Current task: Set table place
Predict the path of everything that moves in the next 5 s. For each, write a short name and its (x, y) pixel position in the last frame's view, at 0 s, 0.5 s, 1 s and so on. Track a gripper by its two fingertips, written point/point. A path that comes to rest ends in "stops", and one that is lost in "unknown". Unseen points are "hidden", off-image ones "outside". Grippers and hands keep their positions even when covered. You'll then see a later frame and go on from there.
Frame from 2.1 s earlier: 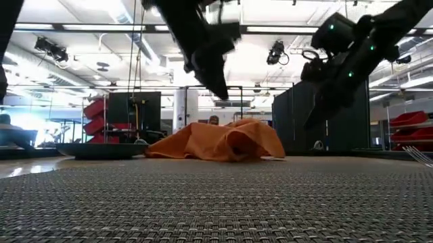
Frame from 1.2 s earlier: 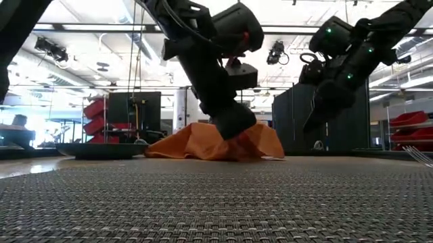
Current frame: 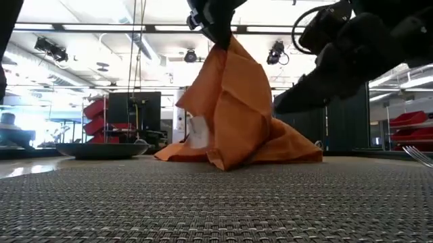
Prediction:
orange cloth napkin: (237, 118) (237, 118) (237, 118) (236, 118) (235, 117) (242, 110) (255, 102) (264, 123) (272, 142) (277, 147) (277, 147)
left gripper: (225, 49)/(228, 47) (225, 49)/(228, 47) (225, 49)/(229, 47) (225, 49)/(229, 47) (225, 49)/(228, 47) (222, 45)/(226, 43) (214, 46)/(219, 44) (203, 80)/(208, 78) (171, 111)/(182, 108) (86, 129)/(113, 122) (101, 156)/(127, 136)
right gripper: (277, 113)/(274, 108) (210, 123)/(208, 117) (213, 101)/(210, 96) (207, 142)/(205, 136) (205, 162)/(202, 155) (242, 105)/(238, 99) (309, 26)/(306, 21) (367, 66)/(363, 61) (413, 99)/(409, 93) (415, 99)/(410, 93) (413, 96)/(408, 90)

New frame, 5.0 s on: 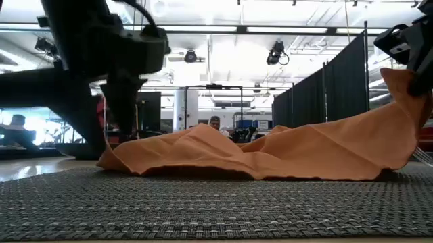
orange cloth napkin: (277, 147) (277, 146) (260, 122) (253, 71) (255, 72) (258, 72) (257, 72) (243, 77) (242, 78) (237, 87) (231, 99)
left gripper: (101, 156)/(127, 136) (104, 153)/(113, 148) (116, 65)/(122, 62) (124, 18)/(129, 15) outside outside outside outside outside outside (89, 36)/(95, 32)
right gripper: (413, 96)/(408, 90) (407, 95)/(403, 90) (389, 18)/(384, 13) outside outside outside outside outside outside outside (365, 14)/(361, 9)

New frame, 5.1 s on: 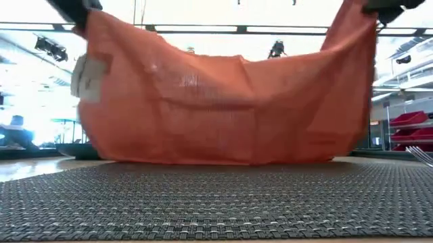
orange cloth napkin: (230, 101) (221, 115) (217, 139) (233, 190) (233, 190) (233, 190) (235, 189) stops
left gripper: (89, 36)/(95, 32) (60, 74)/(71, 71) (30, 109)/(42, 105) (27, 122)/(34, 116) (132, 119)/(140, 117) (116, 176)/(132, 173) (118, 177)/(133, 173) (118, 177)/(133, 173) (120, 177)/(136, 173) stops
right gripper: (365, 14)/(361, 9) outside outside outside (412, 114)/(393, 102) (326, 144)/(321, 142) (332, 148)/(326, 145) (359, 153)/(350, 151) (337, 155)/(331, 153) (358, 156)/(351, 155) (349, 155)/(342, 153)

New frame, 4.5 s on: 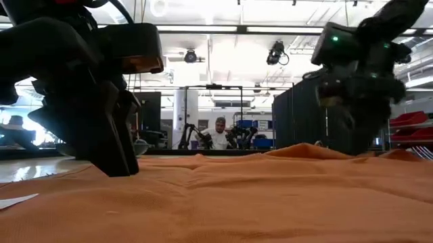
left gripper: (120, 177)/(136, 173) (123, 177)/(138, 173) (125, 176)/(140, 173) (130, 176)/(144, 172) (156, 144)/(166, 138) (250, 156)/(256, 154) (247, 159)/(254, 157) (244, 162)/(253, 160) (241, 164)/(251, 163) (241, 163)/(250, 161) (217, 158)/(225, 157)
right gripper: (358, 156)/(351, 155) (349, 155)/(342, 153) (340, 153)/(333, 151) (344, 153)/(338, 151) (346, 161)/(339, 161) (354, 157)/(346, 155) (353, 148)/(346, 145) (352, 139)/(345, 135) (348, 131)/(342, 128) (335, 134)/(330, 131) (333, 129)/(329, 127)

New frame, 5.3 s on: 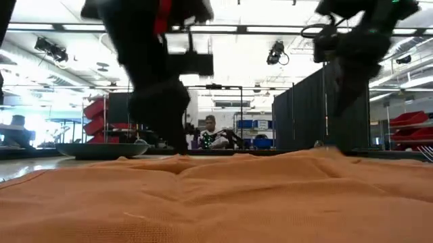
orange cloth napkin: (230, 190) (227, 192) (227, 192) (225, 192) (222, 192) (222, 192) (222, 192) (222, 192) (222, 191) (223, 182) (222, 145)
left gripper: (180, 154)/(186, 153) (166, 163)/(173, 163) (160, 103)/(165, 102) (101, 173)/(113, 164) (98, 122)/(118, 119) (175, 34)/(183, 26) outside outside outside outside outside
right gripper: (339, 116)/(335, 113) (420, 166)/(403, 165) (392, 140)/(371, 140) (411, 168)/(386, 165) (432, 134)/(424, 129) outside outside outside outside outside outside

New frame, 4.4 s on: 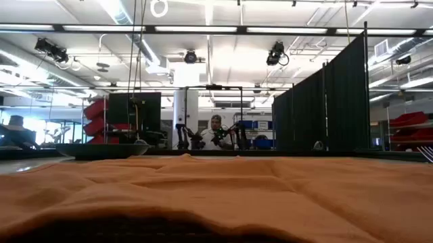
orange cloth napkin: (223, 189) (222, 152) (221, 115) (224, 101) (234, 121) (245, 141) (245, 147) (244, 150) (244, 154) (244, 161) (244, 163)
left gripper: outside outside outside outside outside (133, 108)/(137, 107) (134, 118)/(139, 117) (136, 128)/(141, 127) (135, 129)/(142, 127) (133, 120)/(142, 117) (104, 160)/(115, 150)
right gripper: outside outside outside outside outside (363, 122)/(358, 119) (350, 124)/(345, 122) (337, 127)/(333, 125) (338, 132)/(333, 130) (340, 118)/(334, 119) (370, 145)/(357, 145)

